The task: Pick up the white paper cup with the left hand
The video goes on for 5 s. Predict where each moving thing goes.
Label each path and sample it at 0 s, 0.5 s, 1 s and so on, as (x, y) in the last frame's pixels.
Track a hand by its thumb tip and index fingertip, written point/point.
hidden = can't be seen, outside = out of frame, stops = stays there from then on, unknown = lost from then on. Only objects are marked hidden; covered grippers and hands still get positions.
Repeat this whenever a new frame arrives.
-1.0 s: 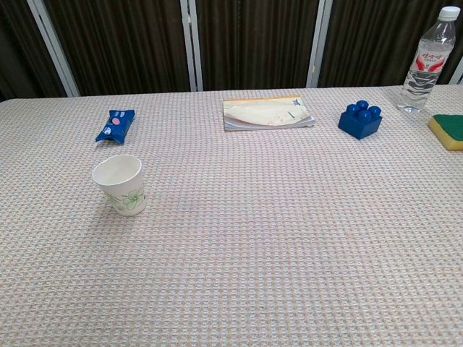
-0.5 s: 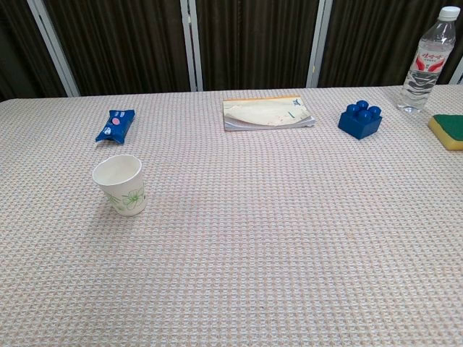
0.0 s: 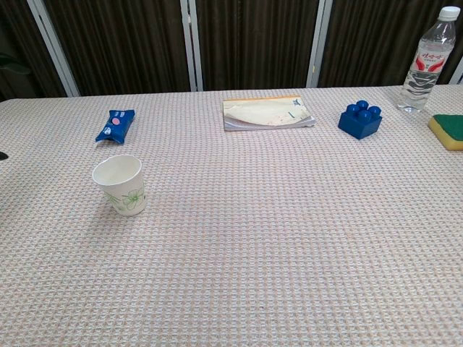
white paper cup with flower print: (122, 185) (122, 185) (123, 185) (126, 185) (131, 185) (121, 189) (105, 185) (101, 186) (106, 188) (144, 166) (151, 176)
left robot hand: (7, 157)/(30, 72) (70, 167)/(97, 109) (98, 189)/(122, 138) (118, 196)/(134, 157) (124, 195)/(133, 159) (112, 205)/(121, 166) (98, 202)/(117, 157) (103, 205)/(121, 166) (114, 204)/(123, 174) (156, 177)/(154, 145) (162, 184)/(159, 153)

